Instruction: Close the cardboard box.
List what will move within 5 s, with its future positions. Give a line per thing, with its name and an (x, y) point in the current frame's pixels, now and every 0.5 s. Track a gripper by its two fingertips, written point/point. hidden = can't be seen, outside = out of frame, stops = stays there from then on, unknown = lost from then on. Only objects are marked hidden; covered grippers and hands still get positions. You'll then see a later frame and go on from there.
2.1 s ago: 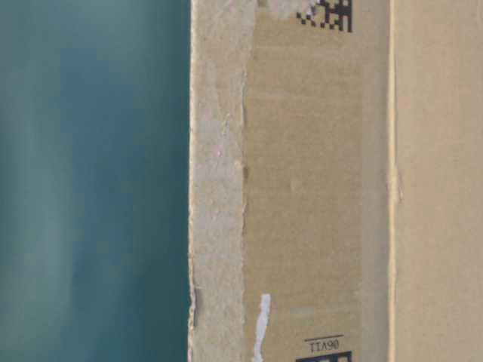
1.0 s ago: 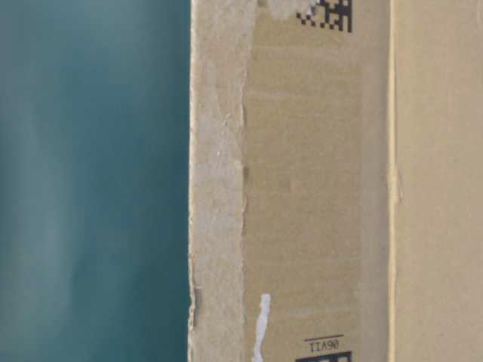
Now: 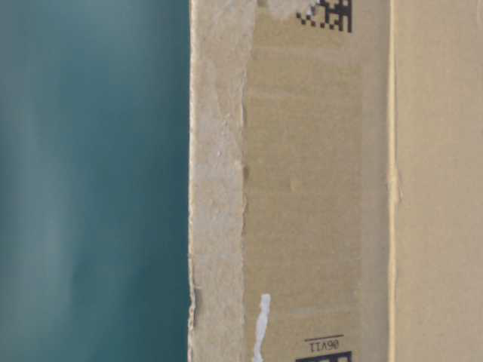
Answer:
left gripper: outside outside outside outside (280, 192)/(282, 196) (298, 175)/(300, 179) (300, 179)/(303, 183) (306, 174)/(309, 178) (309, 171)/(311, 175) (309, 169)/(311, 172) (308, 165)/(311, 169)
right gripper: outside outside outside outside (279, 72)/(282, 69) (279, 72)/(282, 69) (260, 75)/(264, 72) outside outside outside outside

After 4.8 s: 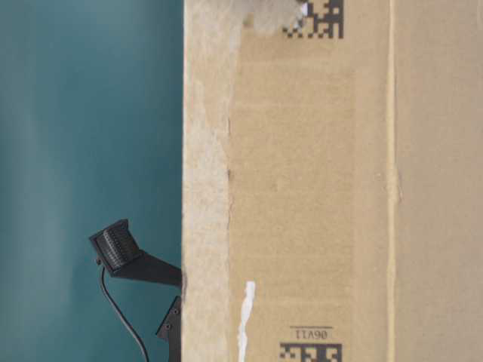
cardboard box: (333, 181) (355, 182) (367, 183) (362, 183) (358, 183) (358, 183) (357, 183) (352, 183) (365, 183) (392, 183) (392, 183)
left gripper: (309, 167)/(311, 171) (307, 162)/(310, 165) (304, 159)/(308, 163) (222, 166)/(227, 171) (166, 181)/(170, 186) (199, 197)/(203, 202) (227, 204)/(230, 208) (215, 199)/(218, 204) (250, 219)/(254, 224) (306, 223)/(311, 228) (307, 223)/(312, 228)
right gripper: outside outside (337, 51)/(347, 46) (336, 53)/(346, 48) (336, 54)/(346, 49) (336, 54)/(346, 49) (336, 54)/(346, 49) (336, 54)/(346, 49) (336, 54)/(346, 49) (334, 55)/(344, 51) (330, 58)/(340, 53)

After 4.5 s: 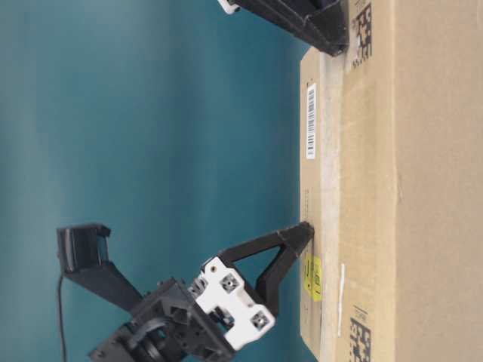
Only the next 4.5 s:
left gripper: (306, 223)/(311, 228) (307, 223)/(312, 228) (308, 222)/(313, 227) (309, 222)/(314, 227) (278, 278)/(287, 285) (295, 322)/(309, 329) (317, 325)/(328, 330) stops
right gripper: (334, 55)/(344, 51) (330, 58)/(340, 53) (325, 61)/(335, 56) (321, 64)/(331, 59) stops

